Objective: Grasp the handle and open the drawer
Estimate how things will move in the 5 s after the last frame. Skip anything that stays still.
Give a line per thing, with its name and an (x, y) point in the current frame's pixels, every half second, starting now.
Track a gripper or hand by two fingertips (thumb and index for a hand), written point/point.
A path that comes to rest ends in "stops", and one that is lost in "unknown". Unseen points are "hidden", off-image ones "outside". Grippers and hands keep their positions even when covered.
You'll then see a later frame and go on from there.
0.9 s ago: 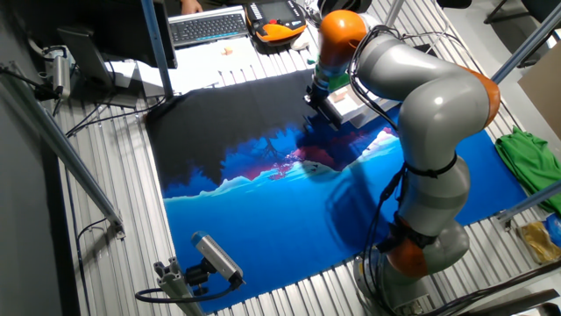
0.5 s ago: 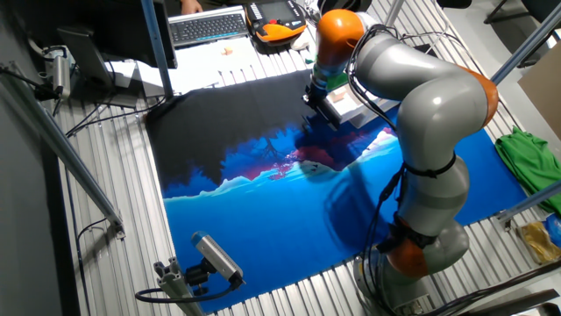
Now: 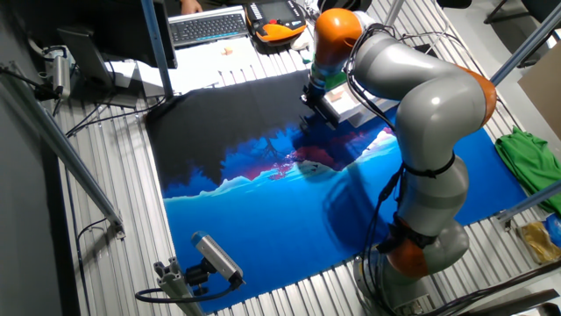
white drawer with black handle: (343, 98) (341, 99) (340, 100) (339, 101) (337, 102) (335, 103) stops

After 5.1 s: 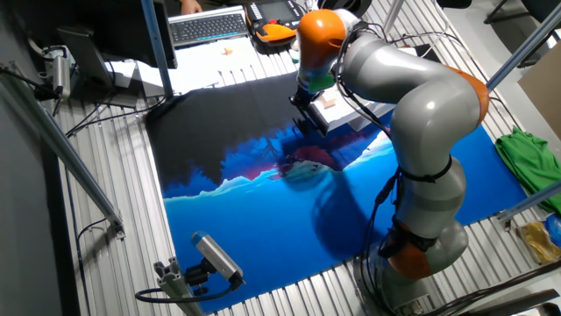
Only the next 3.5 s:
human hand: (202, 11)/(195, 12) (208, 8)/(202, 11) (216, 3)/(211, 9) (223, 6)/(219, 14) (230, 9)/(227, 18) stops
gripper: (302, 107)/(302, 107) (304, 104)/(304, 104) (305, 105)/(305, 105) (306, 105)/(306, 105) (309, 105)/(309, 105) stops

